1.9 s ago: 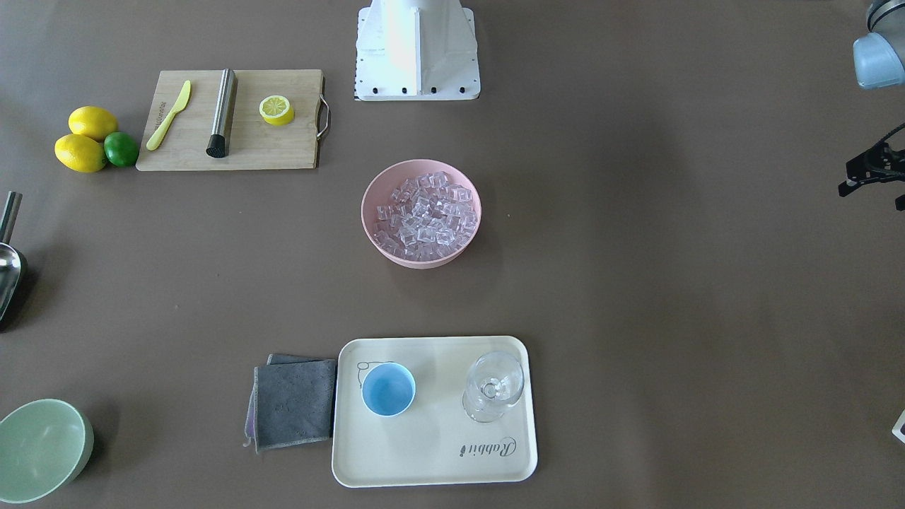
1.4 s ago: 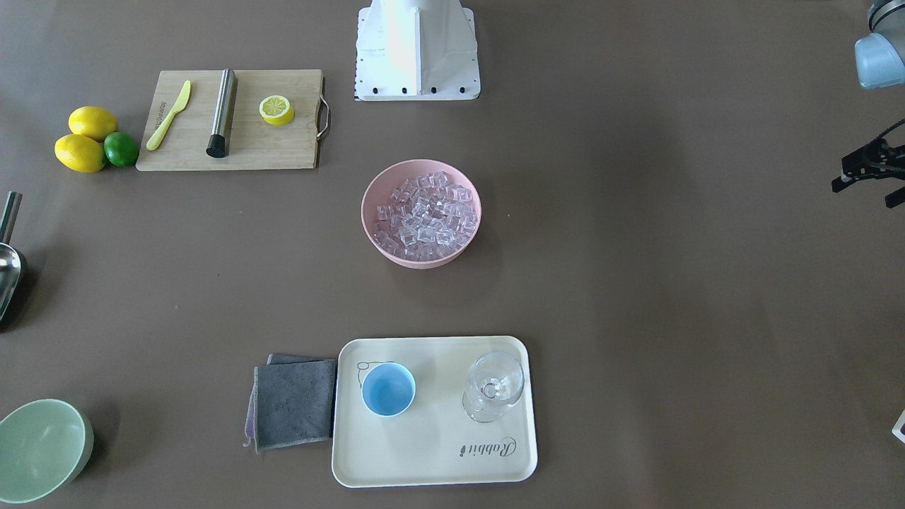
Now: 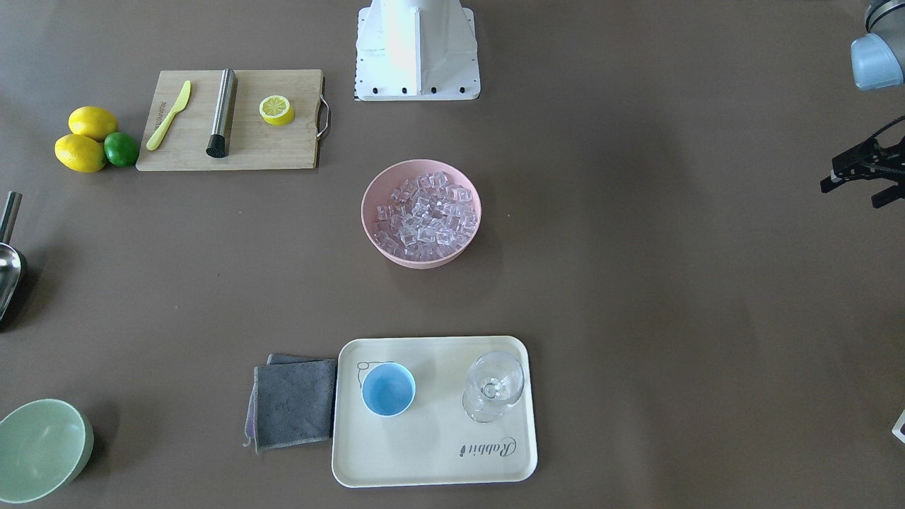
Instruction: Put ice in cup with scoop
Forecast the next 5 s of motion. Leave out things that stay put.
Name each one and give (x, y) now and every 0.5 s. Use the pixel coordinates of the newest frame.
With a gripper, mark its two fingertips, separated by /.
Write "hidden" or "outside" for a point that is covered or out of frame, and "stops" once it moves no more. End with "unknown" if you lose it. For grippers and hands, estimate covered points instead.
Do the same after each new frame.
metal scoop: (4, 264) (4, 264) (4, 264) (4, 264) (4, 264) (6, 264) (9, 264) (12, 263) (23, 256) (46, 237) (69, 219)
robot's left gripper: (868, 205)/(821, 191) (831, 208)/(782, 193) (742, 211)/(693, 189) (693, 206)/(648, 180) (647, 230)/(609, 196) (584, 229)/(560, 189) (544, 223)/(530, 184) (520, 229)/(508, 192) (502, 243)/(490, 207) (490, 242)/(482, 203) (477, 244)/(474, 205)
robot's right gripper: outside outside outside (10, 217)/outside (31, 218)/outside (31, 214)/outside (35, 216)/outside (30, 219)/(14, 218) (46, 197)/(35, 198) (45, 178)/(32, 181) (50, 168)/(36, 174)

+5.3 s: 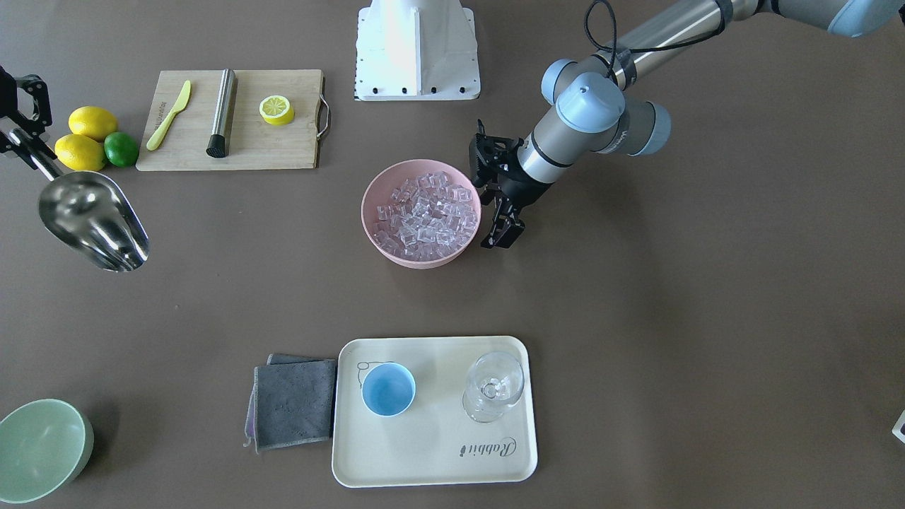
metal scoop: (82, 208) (153, 192) (220, 177) (258, 165) (296, 154) (330, 159) (356, 168) (364, 182) (372, 196) (377, 203) (381, 204)
robot's left gripper: (482, 248)/(479, 209) (488, 253)/(483, 213) (494, 257)/(489, 216) (514, 262)/(507, 220) (500, 254)/(495, 213) (491, 250)/(484, 209) (483, 246)/(476, 206) stops
robot's right gripper: (55, 159)/(41, 167) (101, 156)/(89, 165) (156, 141)/(148, 151) (195, 120)/(189, 130) (237, 114)/(232, 123) (279, 121)/(276, 131) (304, 121)/(302, 132) (318, 135)/(316, 146) (324, 159)/(323, 169) (337, 169)/(336, 179) (341, 175)/(340, 185)

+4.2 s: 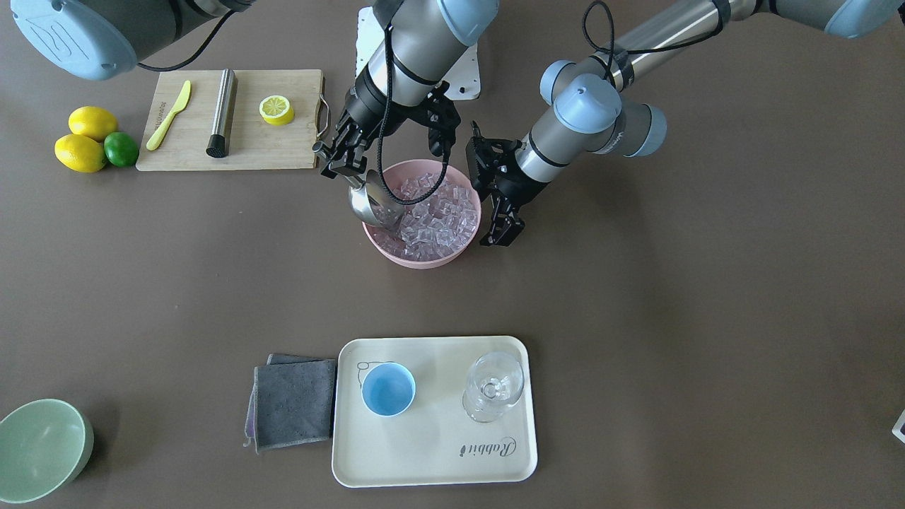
metal scoop: (375, 202) (379, 203) (382, 204) (386, 205) (389, 207) (391, 209) (389, 211) (385, 212) (380, 211) (376, 210) (364, 221)
portion of clear ice cubes: (417, 216) (420, 216) (422, 216) (424, 216) (427, 216) (429, 216) (426, 216) (422, 216) (418, 216) (414, 216) (399, 230)
clear ice cube: (467, 215) (474, 211) (481, 207) (488, 204) (490, 204) (492, 205) (483, 201) (473, 197) (491, 217) (512, 238) (516, 243)
clear ice cube: (448, 235) (453, 234) (459, 233) (464, 232) (466, 231) (468, 231) (462, 232) (454, 233) (474, 259) (494, 286) (499, 293)
robot's right gripper: (328, 163)/(327, 174) (341, 171)/(341, 181) (337, 179)/(337, 189) (331, 188)/(330, 198) (332, 195)/(332, 203) (336, 196)/(335, 205) (335, 196)/(334, 205) (324, 204)/(322, 213) (322, 203)/(319, 213) (315, 200)/(311, 210) (312, 198)/(308, 208)

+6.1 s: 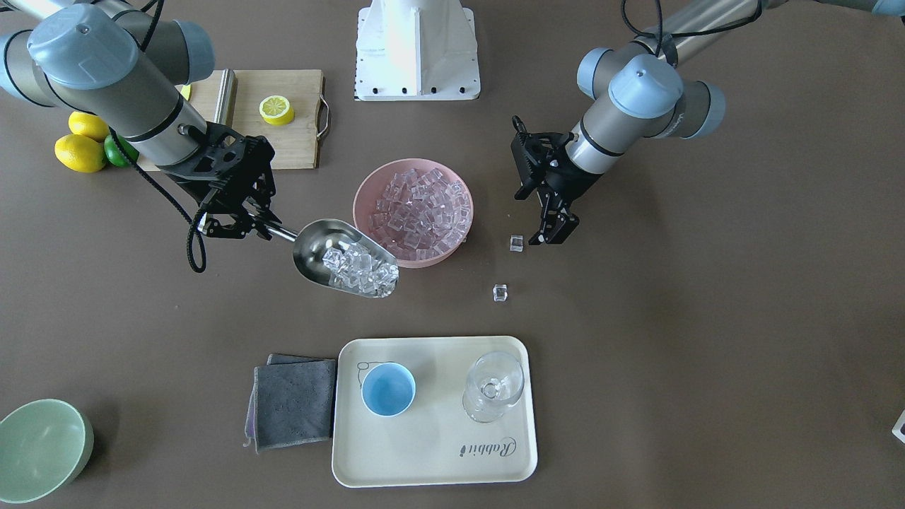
metal scoop: (334, 255) (315, 308) (324, 332) (332, 348) (332, 344) (332, 340) (328, 337) (311, 331) (244, 311) (177, 291) (115, 275)
portion of clear ice cubes: (359, 269) (337, 325) (345, 349) (352, 363) (354, 362) (358, 362) (375, 376) (388, 388) (390, 391) stops
robot's left gripper: (554, 238)/(537, 196) (620, 236)/(594, 194) (780, 253)/(731, 222) outside/(855, 224) outside outside outside outside stops
robot's right gripper: (271, 243)/(262, 254) (260, 272)/(250, 282) (270, 289)/(261, 300) (277, 293)/(267, 304) (274, 285)/(264, 296) (268, 280)/(258, 291) (263, 278)/(253, 289) (266, 283)/(256, 294) (263, 279)/(253, 290) (178, 241)/(166, 251) (94, 191)/(79, 194)

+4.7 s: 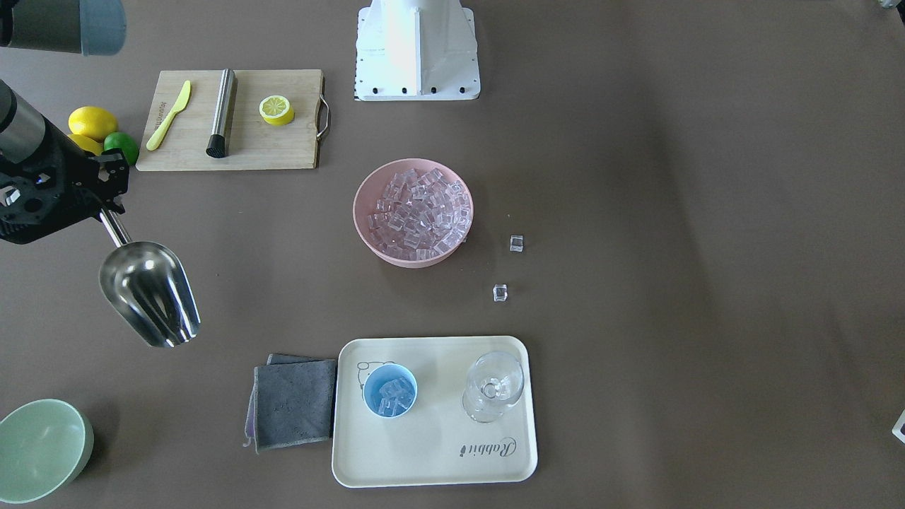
metal scoop: (144, 281) (86, 269) (27, 257) (1, 251) stops
robot's right gripper: (127, 211)/(112, 218) (65, 177)/(51, 179) (24, 179)/(11, 180) (1, 190)/outside outside (11, 185)/outside outside outside outside outside outside

